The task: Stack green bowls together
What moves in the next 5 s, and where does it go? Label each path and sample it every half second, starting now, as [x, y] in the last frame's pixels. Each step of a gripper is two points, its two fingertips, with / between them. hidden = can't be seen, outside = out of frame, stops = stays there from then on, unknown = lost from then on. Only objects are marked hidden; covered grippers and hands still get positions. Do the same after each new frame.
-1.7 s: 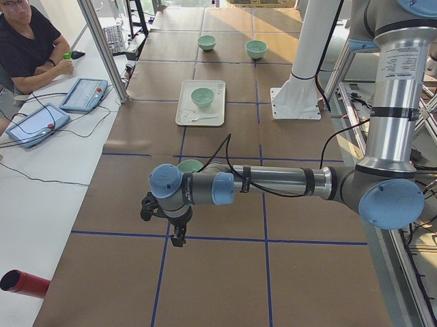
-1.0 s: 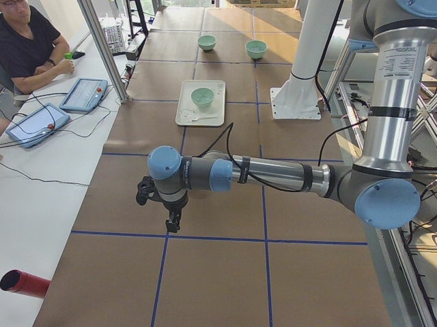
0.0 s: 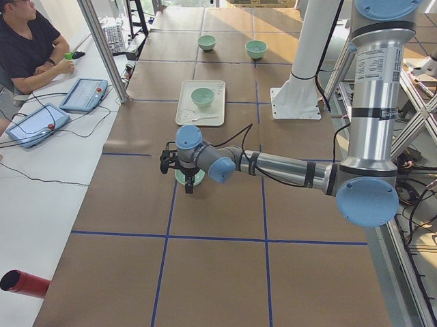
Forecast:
green bowl: [190, 173] [189, 174] [189, 174] [188, 169] [187, 158] [186, 146] [181, 130] [178, 118] [177, 110] [183, 102] [194, 95]
robot's left gripper: [190, 191]/[191, 171] [195, 192]/[195, 174] [190, 193]/[190, 177] [189, 191]/[189, 184] [189, 184]/[189, 183] [188, 162]/[188, 162] [181, 139]/[181, 138] [180, 132]/[180, 132] [179, 127]/[179, 126] [185, 113]/[185, 112] [198, 102]/[198, 102]
robot's right gripper: [213, 5]/[213, 0] [210, 4]/outside [209, 3]/outside [209, 3]/outside [209, 6]/[209, 2] [206, 18]/[207, 13] [207, 32]/[208, 27] [209, 40]/[209, 34] [209, 41]/[209, 39] [210, 40]/[210, 39] [206, 36]/[207, 36]

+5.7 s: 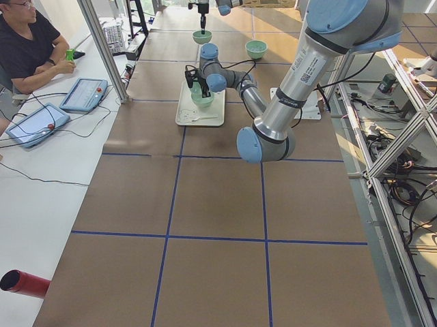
green bowl: [202, 37] [202, 37] [201, 37] [195, 36] [196, 52] [198, 71] [201, 80] [202, 86] [203, 91] stops
robot's left gripper: [204, 98]/[204, 97] [203, 99]/[203, 98] [204, 103]/[203, 98] [202, 104]/[199, 90] [191, 109]/[190, 94] [179, 122]/[180, 107] [171, 131]/[174, 117] [170, 133]/[173, 118] [169, 133]/[173, 118] [170, 136]/[173, 121] [166, 153]/[172, 136]
robot's right gripper: [204, 35]/[204, 35] [203, 35]/[204, 35] [203, 35]/[203, 35] [197, 34]/[197, 34] [194, 49]/[194, 49] [198, 69]/[198, 69] [199, 79]/[199, 79] [201, 83]/[202, 82] [199, 83]/[200, 80] [197, 71]/[199, 68] [202, 48]/[202, 43]

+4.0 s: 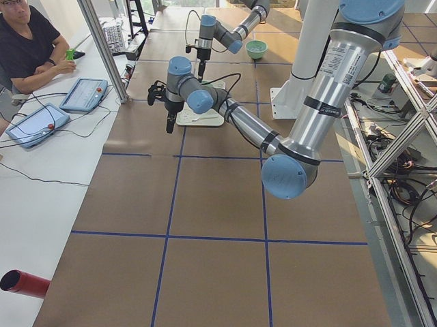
robot's left gripper: [169, 133]/[173, 118] [170, 135]/[173, 120] [167, 151]/[172, 135] [162, 176]/[171, 159] [174, 205]/[183, 185] [184, 224]/[192, 201] [194, 232]/[200, 209] stops
robot's right gripper: [199, 83]/[200, 81] [197, 73]/[199, 69] [202, 49]/[202, 44] [208, 31]/[206, 26] [216, 17]/[213, 12] [218, 12]/[215, 7] [217, 11]/[215, 7] [216, 8]/[215, 4] stops

